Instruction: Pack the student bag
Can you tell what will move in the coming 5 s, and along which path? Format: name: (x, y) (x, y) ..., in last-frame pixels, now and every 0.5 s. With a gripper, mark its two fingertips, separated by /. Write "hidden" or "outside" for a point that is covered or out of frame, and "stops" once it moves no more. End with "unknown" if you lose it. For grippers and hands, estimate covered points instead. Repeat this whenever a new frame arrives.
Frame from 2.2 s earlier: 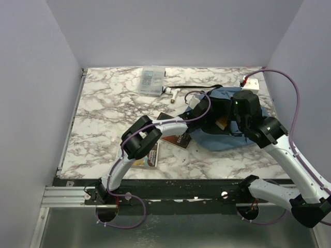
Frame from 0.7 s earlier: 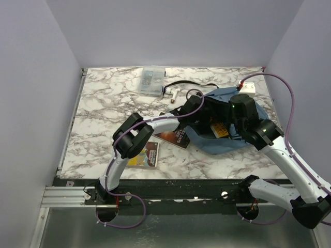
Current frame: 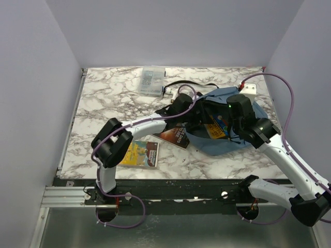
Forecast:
blue backpack: (227, 121) (232, 123) stops
yellow illustrated book with maroon band: (137, 154) (137, 154) (137, 154) (137, 154) (137, 154) (137, 155) (138, 156) (140, 156) (141, 155) (144, 152) (149, 148)
orange and blue book: (220, 126) (226, 130) hidden hidden hidden hidden hidden hidden hidden hidden hidden
robot's left gripper: (201, 128)/(213, 122) (166, 125)/(177, 122) (131, 142)/(144, 132) (130, 152)/(139, 143) (130, 152)/(138, 143) (130, 152)/(138, 143) (133, 150)/(139, 142) (142, 146)/(147, 139) (128, 155)/(140, 142) (132, 158)/(138, 150) (140, 152)/(142, 149)
robot's right gripper: (237, 111)/(237, 111) (250, 115)/(250, 115) (199, 111)/(212, 109) (154, 139)/(161, 138) (151, 142)/(160, 140) (150, 143)/(157, 143) (152, 151)/(158, 152) (149, 150)/(153, 152) (152, 152)/(158, 154) (151, 151)/(158, 153) (157, 144)/(165, 147)

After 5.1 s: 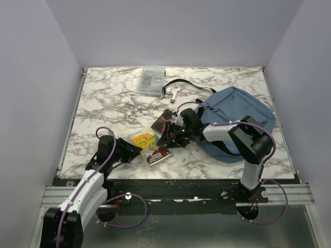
yellow illustrated book with maroon band: (150, 147) (150, 147) (150, 149) (150, 151) (150, 151) (151, 147) (154, 143) (169, 114) (185, 85) (192, 83) (201, 84)
robot's left gripper: (140, 151)/(142, 148) (142, 146)/(142, 146) (143, 144)/(143, 144) (133, 160)/(140, 146) (142, 153)/(144, 149) (143, 147)/(144, 146) (146, 145)/(146, 144) (148, 132)/(151, 125) (164, 118)/(168, 111) (182, 101)/(186, 92) (188, 90)/(190, 86)
robot's right gripper: (158, 145)/(166, 147) (159, 148)/(167, 151) (161, 150)/(168, 155) (160, 150)/(168, 154) (158, 150)/(166, 154) (164, 149)/(172, 155) (161, 144)/(165, 151) (167, 129)/(167, 130) (186, 88)/(186, 90) (192, 89)/(191, 91) (199, 90)/(198, 92)

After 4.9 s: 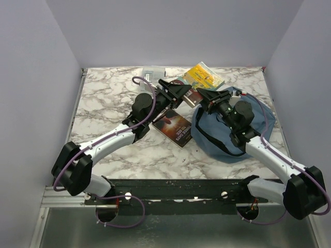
blue backpack: (233, 125) (233, 125) (233, 125) (233, 125) (233, 125) (233, 124) (230, 126) (228, 127) (227, 128) stops
yellow illustrated book with maroon band: (199, 84) (184, 88) (156, 94) (153, 109) (156, 118) (182, 130) (200, 130) (201, 122) hidden hidden hidden
orange and blue book: hidden hidden hidden hidden hidden (223, 131) (225, 135) (222, 137) (220, 137) stops
robot's left gripper: (187, 91)/(190, 84) (182, 89)/(184, 87) (146, 98)/(149, 97) (140, 114)/(143, 113) (147, 118)/(149, 117) (167, 126)/(169, 124) (192, 131)/(193, 128) (201, 126)/(203, 123) (217, 121)/(219, 119) (220, 129)/(228, 123) (213, 133)/(222, 126)
robot's right gripper: (197, 90)/(196, 92) (205, 96)/(208, 105) (210, 104)/(226, 101) (207, 137)/(220, 126) (221, 140)/(229, 132) (228, 120)/(228, 120) (234, 111)/(234, 111) (232, 112)/(232, 112) (226, 114)/(226, 114) (227, 115)/(227, 115) (226, 117)/(226, 117)

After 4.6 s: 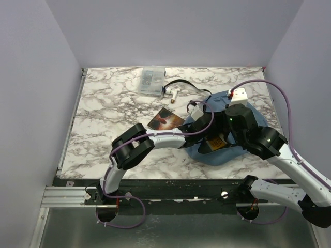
blue backpack: (226, 129) (225, 129) (224, 130) (224, 130) (224, 130) (224, 131) (224, 135) (227, 136) (230, 138) stops
dark book titled Three Days to See: (170, 127) (170, 127) (170, 127) (170, 127) (170, 127) (169, 129) (168, 148) (171, 150) (169, 149) (164, 146) (164, 143)
robot's left gripper: (218, 131)/(226, 125) (210, 134)/(220, 127) (175, 130)/(187, 126) (151, 136)/(160, 127) (152, 147)/(161, 136) (147, 148)/(157, 137) (143, 154)/(152, 142) (151, 151)/(158, 142) (146, 154)/(155, 144) (145, 167)/(151, 152) (152, 159)/(158, 143)
robot's right gripper: (227, 115)/(227, 115) (227, 117)/(227, 117) (216, 123)/(227, 121) (168, 127)/(182, 120) (164, 114)/(178, 111) (162, 118)/(175, 117) (156, 130)/(166, 134) (166, 141)/(178, 138) (162, 147)/(172, 144) (152, 138)/(163, 136) (166, 129)/(179, 126)

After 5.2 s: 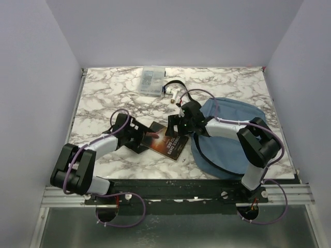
dark book titled Three Days to See: (165, 141) (157, 137) (158, 136) (161, 133) (163, 130) (162, 130) (163, 130) (163, 129) (160, 126) (161, 118) (166, 112)
robot's left gripper: (149, 147)/(155, 132) (140, 126)/(149, 114) (120, 139)/(131, 128) (120, 148)/(131, 137) (137, 152)/(145, 139) (139, 141)/(147, 132) (149, 130)/(160, 124) (153, 128)/(159, 126) (157, 127)/(158, 127) (155, 117)/(155, 117) (156, 116)/(158, 115)
robot's right gripper: (165, 135)/(178, 133) (165, 144)/(177, 139) (145, 160)/(153, 144) (146, 148)/(146, 148) (148, 149)/(150, 148) (162, 134)/(172, 133) (170, 139)/(176, 139) (169, 138)/(175, 139) (168, 136)/(177, 137) (170, 121)/(176, 127) (171, 115)/(172, 116)

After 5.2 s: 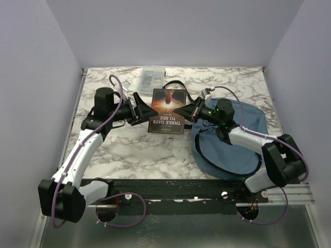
blue backpack: (230, 138) (230, 138) (230, 138) (230, 138) (230, 138) (230, 138) (230, 138) (230, 138) (219, 137) (204, 130) (198, 131)
dark book titled Three Days to See: (168, 111) (175, 92) (177, 89) (167, 95) (141, 104) (138, 111) (150, 119) (161, 122) (171, 127) (174, 133) hidden
orange and blue book: hidden hidden hidden hidden hidden hidden hidden hidden (218, 148) (201, 145) (197, 144)
robot's left gripper: (150, 118)/(158, 113) (155, 114)/(164, 108) (168, 101)/(176, 96) (167, 102)/(168, 102) (136, 107)/(138, 107) (134, 113)/(135, 112) (146, 119)/(147, 118) (156, 120)/(156, 120) (162, 126)/(163, 125) (167, 133)/(168, 133) (182, 133)/(182, 133)
robot's right gripper: (175, 110)/(175, 111) (181, 85)/(181, 85) (180, 89)/(180, 89) (198, 103)/(200, 110) (197, 120)/(212, 115) (205, 159)/(215, 144) (212, 169)/(220, 152) (221, 142)/(221, 142) (209, 112)/(209, 112) (194, 105)/(194, 105) (187, 108)/(187, 108)

